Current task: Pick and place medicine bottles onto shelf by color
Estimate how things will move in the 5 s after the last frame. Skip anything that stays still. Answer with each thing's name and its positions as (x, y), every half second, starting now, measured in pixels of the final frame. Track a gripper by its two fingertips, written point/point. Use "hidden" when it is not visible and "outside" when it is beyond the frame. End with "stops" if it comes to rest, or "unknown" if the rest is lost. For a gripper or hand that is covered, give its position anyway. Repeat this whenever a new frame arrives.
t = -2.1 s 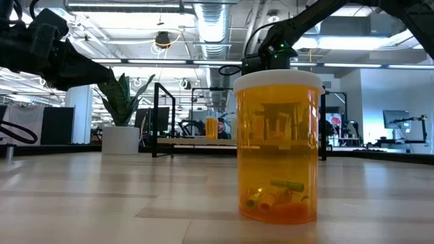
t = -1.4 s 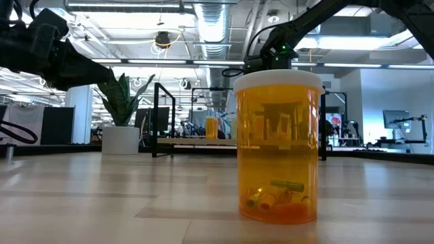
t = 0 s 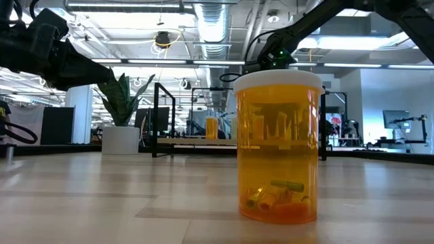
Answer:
robot's right gripper: (269, 138)/(279, 139) (269, 138)/(280, 139) (268, 138)/(281, 139) (267, 138)/(287, 139) (268, 132)/(291, 133) (274, 127)/(298, 128) (273, 126)/(298, 127) (277, 125)/(299, 126) (277, 124)/(297, 125) (275, 120)/(299, 122) (265, 111)/(307, 114)

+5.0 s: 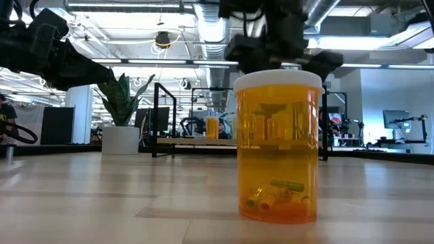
orange pill bottle with white cap: (278, 146) (278, 146) (278, 146) (281, 146) (285, 146) (290, 144) (295, 143) (307, 145) (282, 118) (275, 106) (277, 107)
robot's right gripper: (265, 111)/(307, 114) (264, 86)/(334, 102) (245, 96)/(346, 120) (219, 105)/(332, 138) (252, 108)/(361, 144) (261, 112)/(352, 141) (264, 113)/(342, 138) (274, 123)/(340, 138) (276, 110)/(314, 111) (265, 90)/(285, 89) (275, 103)/(292, 104)

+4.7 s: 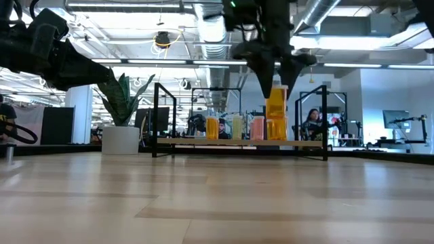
orange pill bottle with white cap: (275, 103) (279, 110) (279, 124) (279, 124) (281, 124) (282, 125) (284, 126) (285, 127) (284, 127) (282, 123) (281, 121)
robot's right gripper: (268, 97)/(286, 98) (272, 107)/(287, 109) (271, 123)/(286, 124) (272, 123)/(287, 124) (275, 124)/(290, 124) (275, 124)/(291, 124) (277, 132)/(293, 131) (276, 132)/(292, 131) (274, 132)/(294, 131) (272, 121)/(301, 122) (271, 120)/(299, 120)

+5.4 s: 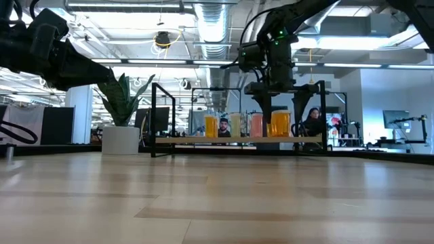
robot's right gripper: (270, 124)/(299, 123) (270, 124)/(299, 124) (270, 129)/(298, 128) (275, 129)/(300, 127) (279, 129)/(303, 126) (279, 129)/(301, 125) (283, 129)/(303, 122) (277, 101)/(297, 96) (290, 29)/(309, 40) (307, 12)/(310, 36) (307, 43)/(308, 61)

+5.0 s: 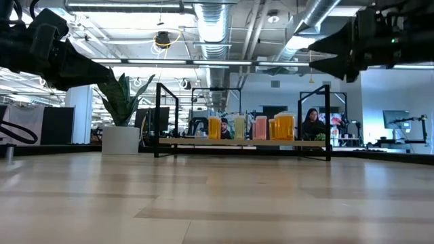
robot's right gripper: (307, 43)/(308, 61) (305, 54)/(307, 66) (308, 56)/(309, 69) (308, 55)/(309, 68) (315, 55)/(316, 68) (329, 57)/(330, 70) (330, 67)/(331, 77) stops

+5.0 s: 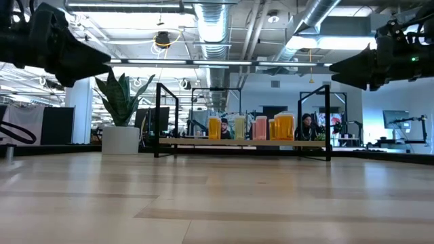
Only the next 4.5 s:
robot's left gripper: (112, 73)/(111, 66) (116, 65)/(114, 56) (117, 68)/(118, 58) (119, 72)/(121, 63) stops

